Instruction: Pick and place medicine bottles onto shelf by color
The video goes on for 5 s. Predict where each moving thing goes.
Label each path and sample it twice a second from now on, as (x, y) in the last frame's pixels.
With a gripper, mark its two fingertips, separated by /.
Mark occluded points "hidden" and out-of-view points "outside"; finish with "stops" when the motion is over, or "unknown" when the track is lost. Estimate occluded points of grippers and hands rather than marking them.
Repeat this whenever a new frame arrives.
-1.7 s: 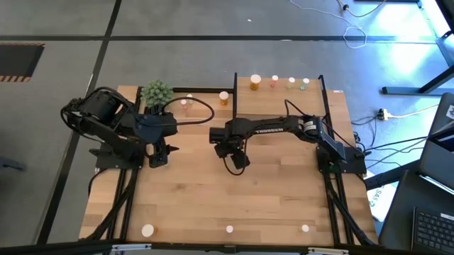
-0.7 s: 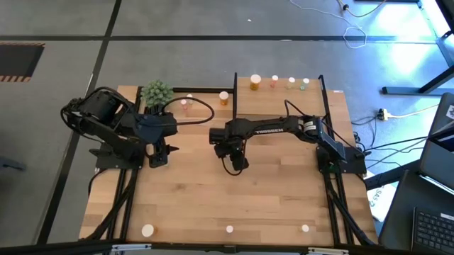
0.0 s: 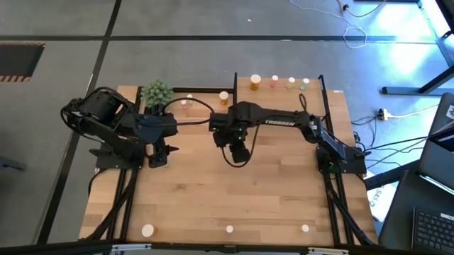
small green bottle with white cap: hidden hidden (247, 119) (270, 108) (297, 102) hidden hidden hidden hidden hidden hidden
robot's left gripper: (178, 133)/(179, 149) (179, 132)/(179, 148) (183, 120)/(184, 137) (190, 108)/(192, 124) (214, 107)/(214, 123) (220, 105)/(220, 120) stops
robot's right gripper: (234, 151)/(232, 146) (240, 140)/(240, 135) (251, 121)/(251, 114) (270, 110)/(272, 104) (298, 106)/(301, 101) (306, 103)/(309, 98) (306, 101)/(310, 97) stops

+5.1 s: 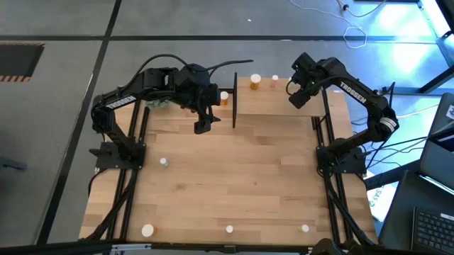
robot's left gripper: (220, 105)/(221, 120) (220, 105)/(221, 120) (220, 105)/(221, 120) (220, 105)/(221, 120) (220, 105)/(221, 120) (219, 106)/(220, 120) (212, 108)/(215, 121) (192, 120)/(198, 131) (189, 132)/(194, 145) (186, 148)/(188, 163) (185, 153)/(188, 169)
robot's right gripper: (303, 98)/(307, 95) (302, 99)/(306, 95) (302, 99)/(308, 94) (305, 98)/(311, 93) (307, 97)/(313, 92) (307, 98)/(313, 93) (293, 108)/(295, 99) (289, 126)/(288, 116) (291, 145)/(288, 135) (299, 184)/(294, 175) (312, 209)/(307, 200)

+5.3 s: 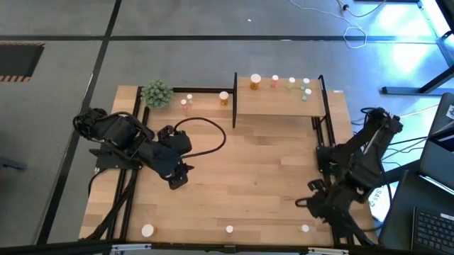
robot's right gripper: (324, 223)/(318, 213) (323, 235)/(317, 225) (315, 239)/(309, 229) (310, 237)/(304, 228) (309, 232)/(304, 224) (311, 233)/(305, 225) (306, 232)/(300, 224) (305, 234)/(299, 226) stops

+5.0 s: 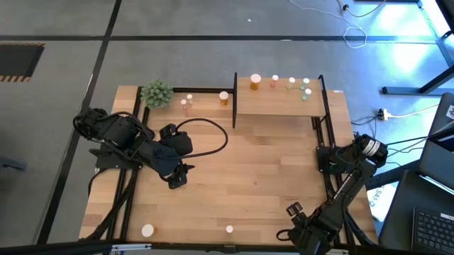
robot's left gripper: (192, 151)/(195, 167) (192, 151)/(195, 167) (192, 151)/(195, 167) (191, 152)/(194, 168) (191, 152)/(194, 168) (192, 152)/(193, 169) (192, 152)/(193, 169) (193, 151)/(193, 168) (198, 136)/(200, 152) (221, 115)/(223, 131) (223, 108)/(225, 124)
robot's right gripper: (304, 236)/(298, 227) (305, 235)/(299, 226) (303, 234)/(299, 228) (301, 233)/(297, 227) (291, 230)/(289, 224) (284, 229)/(282, 222) (275, 214)/(275, 208) (267, 168)/(270, 164) (289, 132)/(293, 129) (296, 101)/(302, 100) (290, 96)/(296, 93)

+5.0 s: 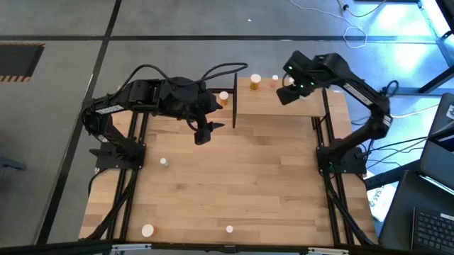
robot's right gripper: (291, 96)/(296, 93) (288, 93)/(293, 90) (286, 94)/(291, 91) (285, 95)/(289, 92) (285, 96)/(289, 92) (286, 94)/(291, 90) (286, 95)/(290, 92) (285, 96)/(290, 91) (289, 93)/(295, 88) (291, 92)/(297, 86) (293, 88)/(299, 83)

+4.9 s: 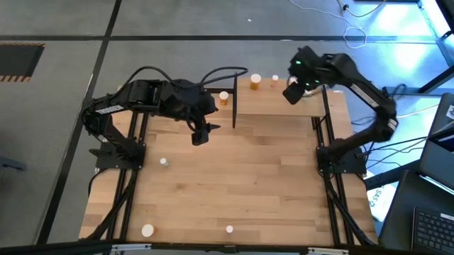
robot's left gripper: (219, 110)/(220, 126) (200, 116)/(204, 130) (184, 133)/(189, 147) (179, 151)/(181, 166) (173, 161)/(174, 178) (167, 171)/(166, 189) (165, 174)/(167, 191) (171, 185)/(174, 201) (178, 190)/(180, 206) (178, 190)/(179, 207) (176, 193)/(176, 210)
robot's right gripper: (293, 89)/(299, 84) (282, 106)/(285, 97) (272, 139)/(271, 129) (264, 166)/(261, 155) (256, 177)/(255, 167) (251, 204)/(249, 195) (250, 211)/(247, 202) (247, 205)/(243, 196) (245, 212)/(239, 205) (236, 222)/(230, 216) (234, 222)/(228, 214)

